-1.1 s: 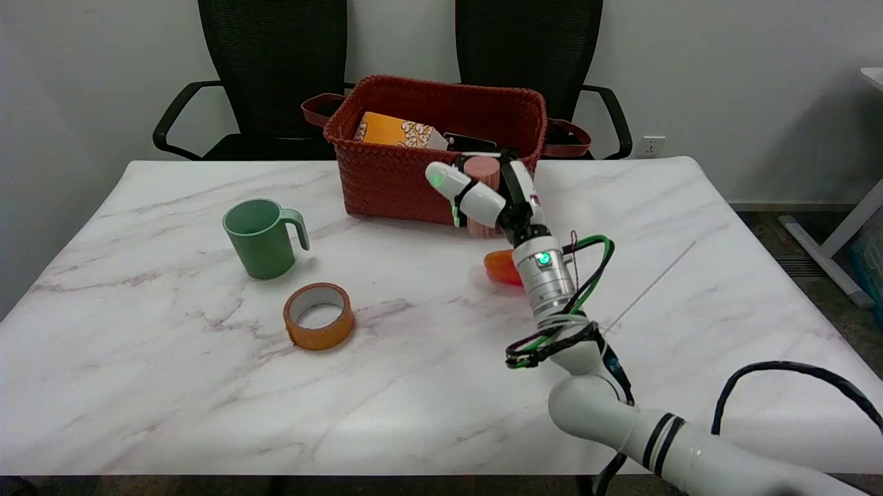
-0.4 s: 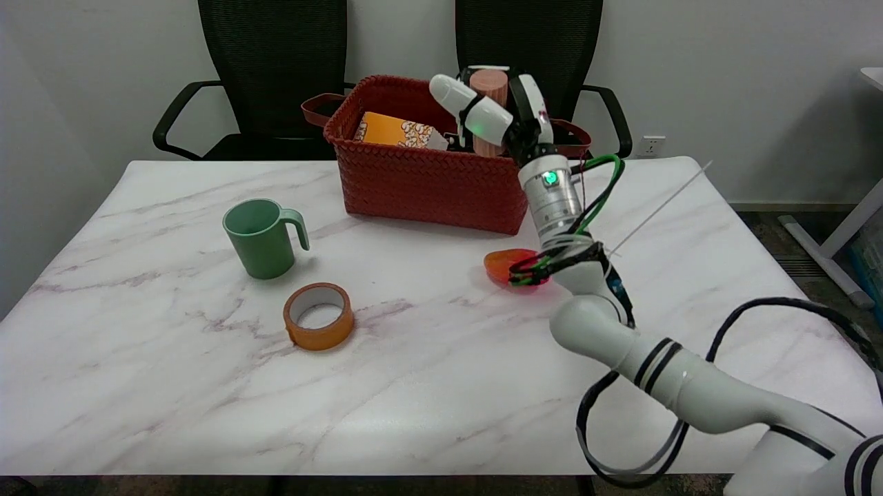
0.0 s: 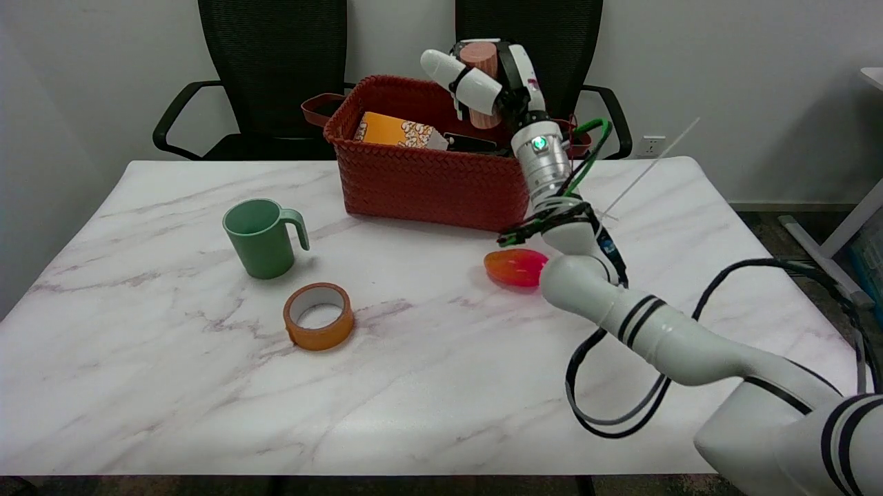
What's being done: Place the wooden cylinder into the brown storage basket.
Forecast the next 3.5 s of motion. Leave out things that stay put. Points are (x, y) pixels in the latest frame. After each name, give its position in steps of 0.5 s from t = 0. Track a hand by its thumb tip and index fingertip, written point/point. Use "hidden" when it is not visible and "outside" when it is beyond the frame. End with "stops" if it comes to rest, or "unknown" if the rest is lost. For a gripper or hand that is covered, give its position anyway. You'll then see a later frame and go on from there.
wooden cylinder: (481, 85) (476, 84) (480, 97) (493, 124) (490, 167) hidden hidden hidden
five-fingered robot hand: (426, 58)/(453, 52) (419, 65)/(447, 57) (425, 86)/(455, 75) (442, 105)/(475, 90) (439, 92)/(498, 50) (447, 65)/(508, 24) (522, 36)/(579, 3) (630, 59)/(697, 25)

